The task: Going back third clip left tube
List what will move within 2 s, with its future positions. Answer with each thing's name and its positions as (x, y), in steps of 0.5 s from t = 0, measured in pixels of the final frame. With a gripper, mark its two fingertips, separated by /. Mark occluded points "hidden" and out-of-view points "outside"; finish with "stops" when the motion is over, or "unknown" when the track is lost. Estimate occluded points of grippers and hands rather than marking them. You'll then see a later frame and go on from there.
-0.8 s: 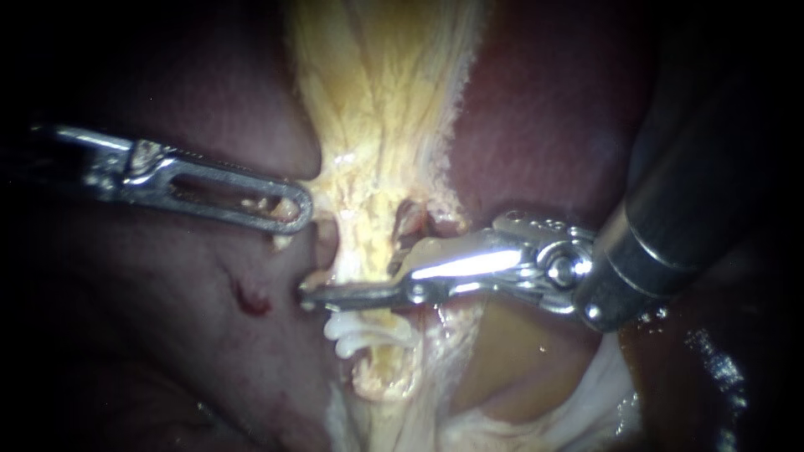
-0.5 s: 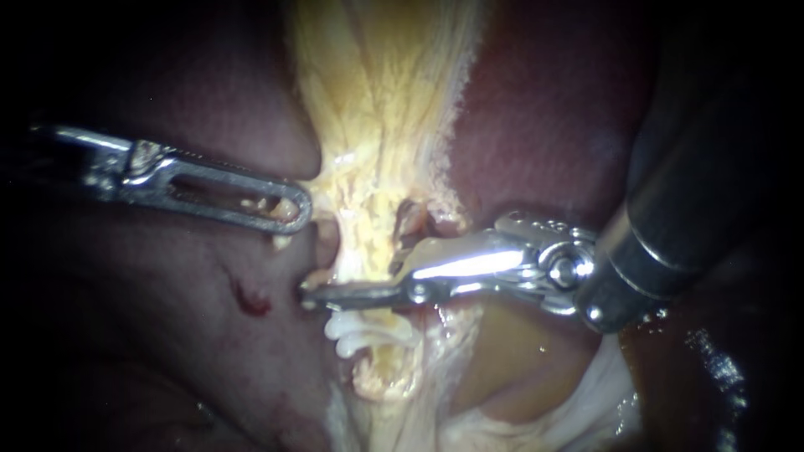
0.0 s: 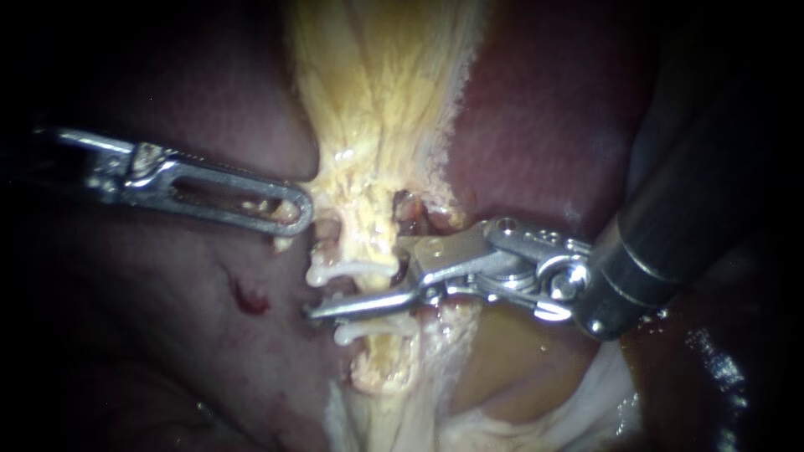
white surgical clip: (353, 270) (354, 272) (355, 274) (359, 274) (378, 270)
yellowish cystic duct tube: (373, 274) (374, 275) (374, 276) (377, 277) (393, 275)
left gripper: (312, 215)/(308, 218) (313, 215)/(310, 218) (315, 215)/(311, 218) (326, 216)/(322, 220) (371, 222)/(367, 226)
right gripper: (308, 315)/(314, 254) (375, 309)/(376, 241) (442, 303)/(439, 228) (497, 298)/(489, 217) (500, 300)/(492, 217)

